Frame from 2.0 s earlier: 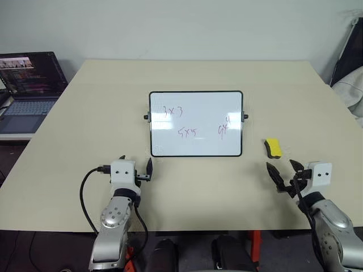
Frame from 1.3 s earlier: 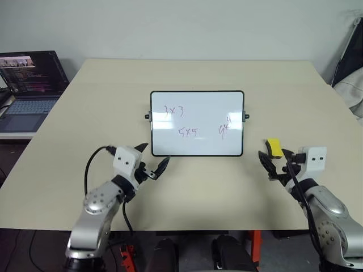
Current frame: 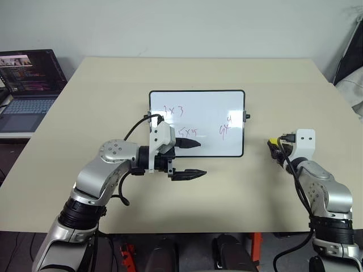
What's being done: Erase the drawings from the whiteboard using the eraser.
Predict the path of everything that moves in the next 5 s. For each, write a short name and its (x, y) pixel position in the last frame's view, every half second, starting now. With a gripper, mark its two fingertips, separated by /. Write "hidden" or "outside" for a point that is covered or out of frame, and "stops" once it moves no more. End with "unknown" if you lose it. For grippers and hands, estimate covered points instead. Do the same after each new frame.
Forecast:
yellow and black eraser: (276, 147) (269, 146) (254, 140) (246, 129) (237, 118) (231, 119) (223, 124) (224, 133) (226, 137) (226, 139) (227, 155)
left gripper: (201, 144)/(207, 172) (186, 142)/(196, 166) (181, 139)/(193, 161) (183, 142)/(194, 165) (184, 146)/(195, 169) (182, 151)/(193, 175) (181, 154)/(192, 176) (181, 153)/(192, 176) (181, 153)/(192, 176) (181, 153)/(192, 176) (157, 144)/(174, 160)
right gripper: (268, 142)/(282, 142) (259, 142)/(274, 141) (244, 139)/(259, 136) (238, 130)/(251, 125) (232, 121)/(243, 115) (227, 122)/(236, 115) (220, 128)/(228, 120) (220, 137)/(229, 129) (223, 141)/(231, 132) (218, 142)/(229, 134) (216, 155)/(229, 149)

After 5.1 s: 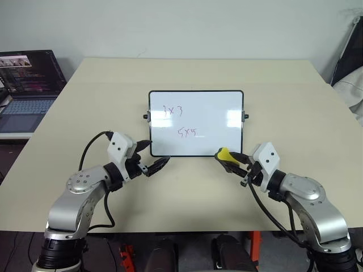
yellow and black eraser: (227, 158) (211, 141) (196, 125) (189, 126) (178, 130) (178, 127) (178, 133) (202, 133) (219, 137) (208, 126) (180, 103)
left gripper: (152, 142)/(171, 157) (148, 151)/(166, 166) (147, 156)/(164, 172) (149, 155)/(166, 172) (151, 155)/(167, 172) (153, 155)/(169, 173) (155, 156)/(170, 173) (148, 147)/(165, 162) (141, 138)/(161, 152) (141, 136)/(160, 150) (145, 132)/(163, 148)
right gripper: (215, 157)/(229, 152) (202, 143)/(213, 136) (192, 130)/(199, 120) (187, 131)/(191, 121) (178, 135)/(180, 124) (177, 133)/(180, 122) (178, 139)/(181, 127) (194, 134)/(204, 127) (207, 135)/(221, 131) (197, 125)/(211, 120) (174, 107)/(183, 98)

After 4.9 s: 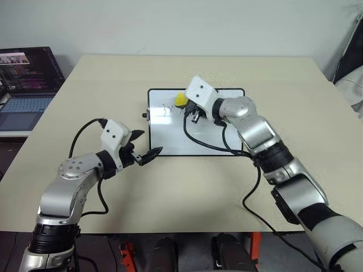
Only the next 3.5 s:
yellow and black eraser: (183, 101) (166, 108) (161, 108) (162, 111) (169, 117) (210, 114) (264, 150) (271, 150)
left gripper: (145, 131)/(163, 147) (148, 137)/(166, 152) (149, 138)/(166, 154) (150, 140)/(166, 157) (152, 141)/(168, 158) (163, 134)/(179, 153) (216, 140)/(222, 168) (237, 146)/(239, 175)
right gripper: (177, 106)/(187, 97) (164, 113)/(167, 102) (160, 113)/(162, 103) (161, 117)/(163, 105) (168, 122)/(170, 111) (201, 118)/(212, 109) (255, 148)/(269, 147) (263, 146)/(277, 146)

